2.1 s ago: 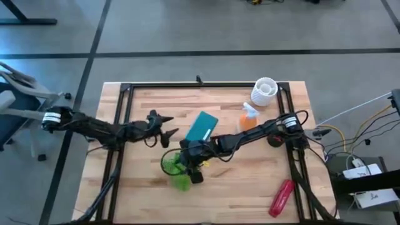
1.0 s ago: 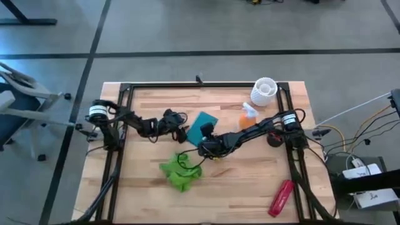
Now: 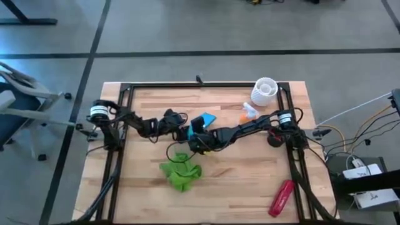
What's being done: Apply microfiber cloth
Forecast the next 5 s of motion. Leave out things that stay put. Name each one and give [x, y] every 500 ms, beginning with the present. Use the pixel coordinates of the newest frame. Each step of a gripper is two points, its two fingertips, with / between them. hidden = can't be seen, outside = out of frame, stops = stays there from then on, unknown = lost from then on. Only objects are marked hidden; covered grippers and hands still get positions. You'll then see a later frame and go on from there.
tablet with teal back: [199, 129] [198, 129] [203, 134] [205, 140] stops
green microfiber cloth: [181, 172] [181, 172] [181, 172] [181, 172] [181, 172] [181, 172] [182, 173] [149, 193] [143, 195] [139, 196] [139, 196]
left gripper: [186, 139]/[189, 126] [182, 130]/[182, 121] [181, 135]/[180, 127] [184, 144]/[183, 135] [185, 145]/[185, 137] [183, 156]/[185, 148] [185, 173]/[188, 168] [154, 191]/[157, 188] [156, 187]/[158, 185] [158, 183]/[160, 180] [161, 178]/[163, 174]
right gripper: [198, 141]/[194, 134] [198, 138]/[196, 132] [200, 138]/[200, 133] [202, 140]/[202, 136] [201, 140]/[201, 136] [202, 138]/[201, 133] [205, 137]/[202, 129] [226, 146]/[224, 137] [248, 149]/[246, 142] [262, 151]/[260, 144] [263, 150]/[261, 144]

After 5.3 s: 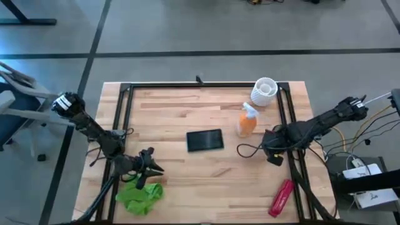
left gripper: [163, 174]/[164, 171] [163, 174]/[164, 171] [165, 172]/[166, 168] [171, 162]/[172, 158] [173, 148]/[173, 145] [168, 138]/[168, 137] [165, 131]/[165, 130] [163, 132]/[163, 131] [161, 132]/[161, 131] [160, 129]/[160, 128] [159, 129]/[159, 128]
right gripper: [263, 149]/[262, 143] [259, 134]/[258, 129] [260, 128]/[259, 124] [258, 139]/[258, 136] [248, 146]/[248, 145] [248, 141]/[248, 139] [252, 136]/[252, 135] stops

